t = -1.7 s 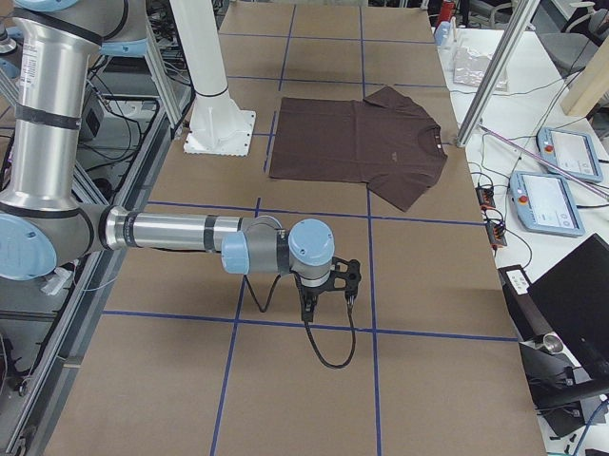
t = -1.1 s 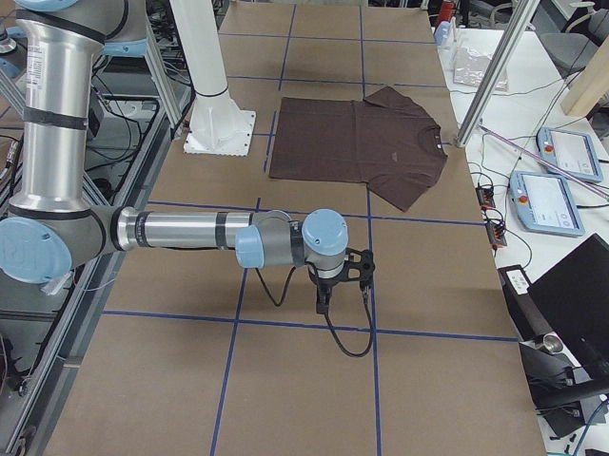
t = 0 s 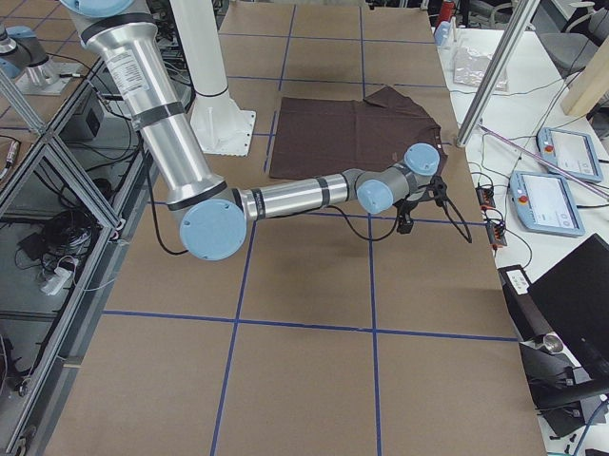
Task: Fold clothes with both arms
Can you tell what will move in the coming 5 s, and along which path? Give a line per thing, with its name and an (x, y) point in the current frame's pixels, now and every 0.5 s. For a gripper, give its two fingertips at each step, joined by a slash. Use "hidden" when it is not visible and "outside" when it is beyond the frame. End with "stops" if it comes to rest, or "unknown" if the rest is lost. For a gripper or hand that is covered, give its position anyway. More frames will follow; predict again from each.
robot's left gripper: (379, 2)/(372, 11) (381, 4)/(375, 13) (382, 5)/(375, 13) (382, 4)/(375, 13) (382, 4)/(375, 13) (382, 4)/(376, 13) (384, 4)/(377, 13) (384, 4)/(377, 13) (385, 4)/(379, 13) (387, 29)/(385, 36) (392, 61)/(394, 69)
robot's right gripper: (394, 203)/(400, 227) (397, 193)/(399, 214) (400, 194)/(402, 213) (401, 198)/(403, 216) (400, 201)/(401, 215) (401, 199)/(402, 207) (406, 185)/(406, 185) (405, 149)/(406, 149) (397, 139)/(400, 147) (393, 130)/(395, 148) (379, 133)/(379, 152)

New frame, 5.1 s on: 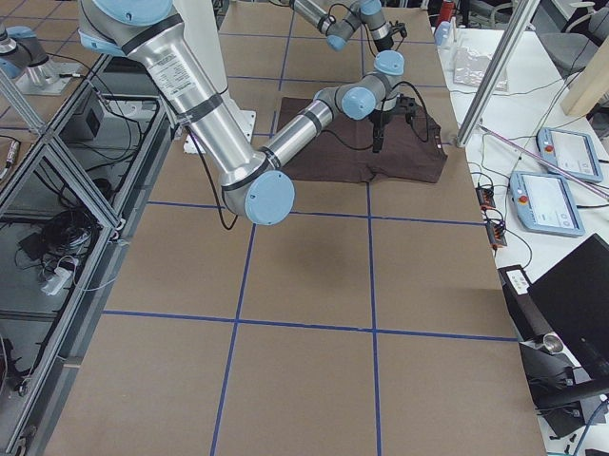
robot's left gripper: (392, 67)/(395, 75) (389, 80)/(392, 90) (387, 84)/(390, 94) (387, 85)/(389, 94) (389, 91)/(389, 91) (394, 92)/(394, 93) (397, 109)/(397, 109) (392, 115)/(397, 120) (375, 101)/(379, 108) (351, 69)/(352, 76) (345, 62)/(346, 69)
robot's right gripper: (375, 133)/(375, 152) (371, 132)/(370, 152) (370, 132)/(370, 151) (371, 132)/(370, 152) (370, 134)/(370, 153) (370, 137)/(369, 156) (369, 137)/(369, 157) (369, 139)/(368, 159) (349, 153)/(347, 173) (300, 158)/(296, 177) (278, 164)/(273, 182)

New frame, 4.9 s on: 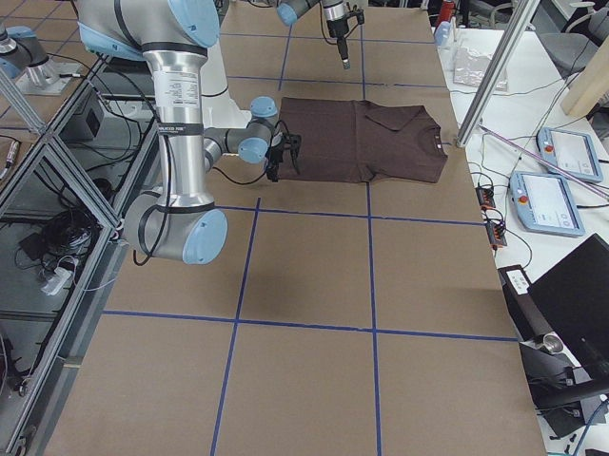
robot's left gripper: (345, 62)/(347, 70) (345, 63)/(346, 70) (345, 63)/(346, 70) (345, 63)/(346, 70) (338, 67)/(340, 75) (297, 84)/(301, 93) (284, 88)/(290, 99) (282, 93)/(288, 104) (281, 95)/(286, 105) (282, 99)/(285, 104) (283, 101)/(283, 101)
robot's right gripper: (281, 163)/(276, 181) (275, 167)/(271, 183) (275, 169)/(272, 183) (274, 175)/(273, 177) (274, 169)/(274, 169) (274, 160)/(274, 161) (274, 154)/(274, 155) stops

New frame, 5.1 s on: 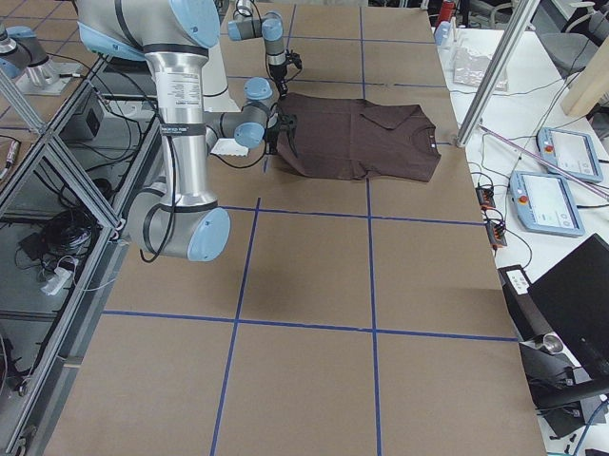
dark brown T-shirt: (355, 139) (344, 138) (334, 137) (326, 136) (340, 138) (350, 139) (358, 139) (360, 139) stops
robot's left gripper: (283, 100)/(283, 101) (279, 91)/(279, 92) (256, 84)/(256, 84) (271, 77)/(271, 77) (306, 76)/(307, 76) (343, 80)/(343, 81) (370, 89)/(370, 89) (382, 92)/(382, 92) (386, 92)/(386, 92) (387, 94)/(387, 94) (385, 89)/(391, 97)
robot's right gripper: (274, 153)/(274, 154) (265, 150)/(265, 151) (243, 140)/(242, 141) (263, 136)/(263, 137) (314, 143)/(314, 144) (354, 146)/(354, 147) (383, 154)/(383, 154) (394, 164)/(394, 165) (398, 162)/(398, 163) (398, 157)/(397, 161) (392, 148)/(390, 164)

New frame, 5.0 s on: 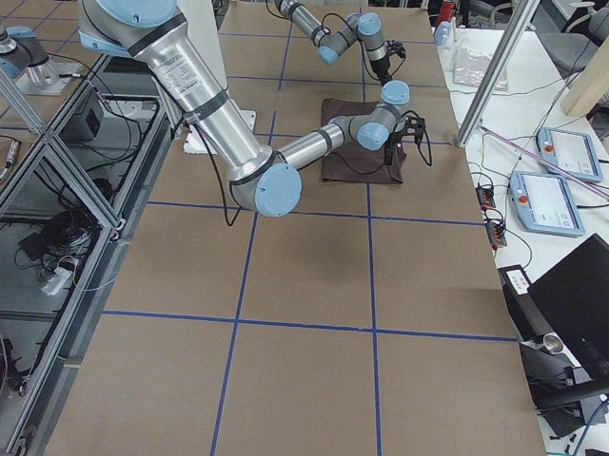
dark brown T-shirt: (363, 141) (363, 141) (363, 141) (363, 141) (363, 141) (363, 141) (363, 141) (362, 141) (351, 147) (341, 153) (327, 158)
robot's right gripper: (392, 148)/(390, 164) (348, 156)/(344, 175) (328, 165)/(324, 183) (323, 174)/(321, 185) (314, 175)/(313, 179) (311, 175)/(311, 175) (328, 166)/(325, 181) (335, 167)/(331, 184) (332, 175)/(332, 177) (315, 177)/(314, 177) (259, 179)/(259, 180)

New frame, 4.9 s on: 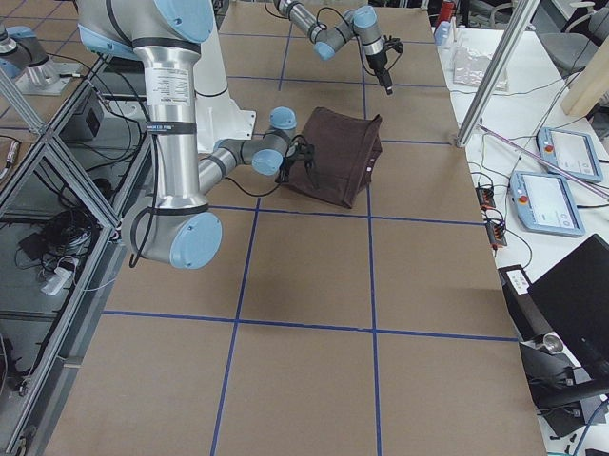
dark brown T-shirt: (333, 157) (314, 162) (294, 166) (294, 166) (294, 166) (294, 166) (294, 166) (294, 166) (294, 166) (294, 166) (299, 162)
robot's left gripper: (382, 87)/(389, 95) (381, 88)/(387, 96) (358, 92)/(364, 99) (313, 108)/(322, 115) (292, 112)/(301, 120) (296, 111)/(306, 119) (299, 113)/(309, 121) (299, 115)/(308, 122) (301, 117)/(306, 122) stops
robot's right gripper: (274, 180)/(274, 181) (237, 174)/(236, 176) (261, 151)/(257, 166) (297, 134)/(291, 155) (313, 130)/(307, 151) (315, 130)/(309, 150) stops

